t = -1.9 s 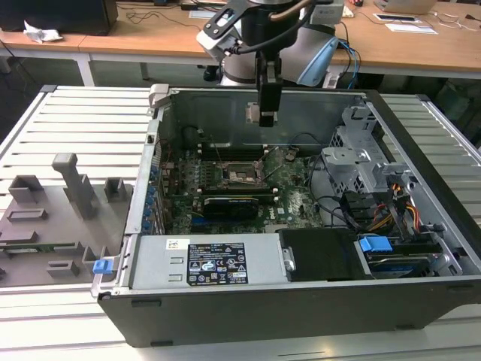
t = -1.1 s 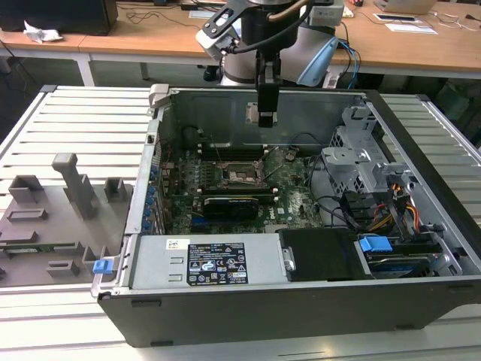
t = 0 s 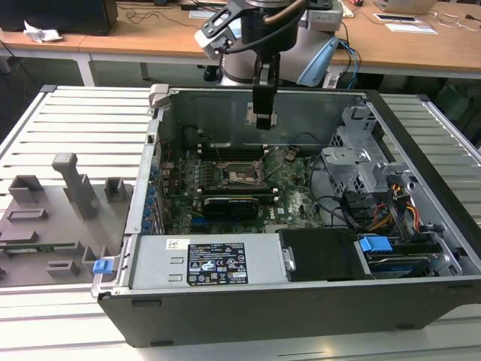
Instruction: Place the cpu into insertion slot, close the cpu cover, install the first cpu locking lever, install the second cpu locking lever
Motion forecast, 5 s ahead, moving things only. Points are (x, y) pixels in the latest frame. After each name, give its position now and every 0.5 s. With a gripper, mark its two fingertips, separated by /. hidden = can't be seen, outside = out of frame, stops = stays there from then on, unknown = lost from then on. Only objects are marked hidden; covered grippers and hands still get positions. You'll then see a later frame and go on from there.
silver cpu chip: (262, 115) (262, 116) (261, 118) (260, 121) (259, 123) (258, 126) (258, 129) (257, 131) (257, 133) stops
gripper: (263, 130)/(266, 114) (262, 131)/(267, 115) (260, 132)/(268, 117) (259, 136)/(268, 121) (257, 138)/(267, 124) (259, 140)/(264, 125) (260, 142)/(262, 125) (261, 144)/(261, 127) (260, 146)/(261, 129) stops

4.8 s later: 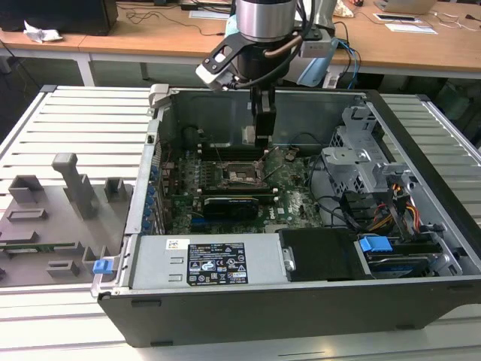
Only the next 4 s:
silver cpu chip: (257, 135) (257, 137) (256, 139) (256, 140) (256, 142) (256, 143) stops
gripper: (261, 148)/(259, 131) (261, 149)/(259, 133) (260, 152)/(259, 135) (260, 153)/(258, 137) (260, 155)/(258, 138) stops

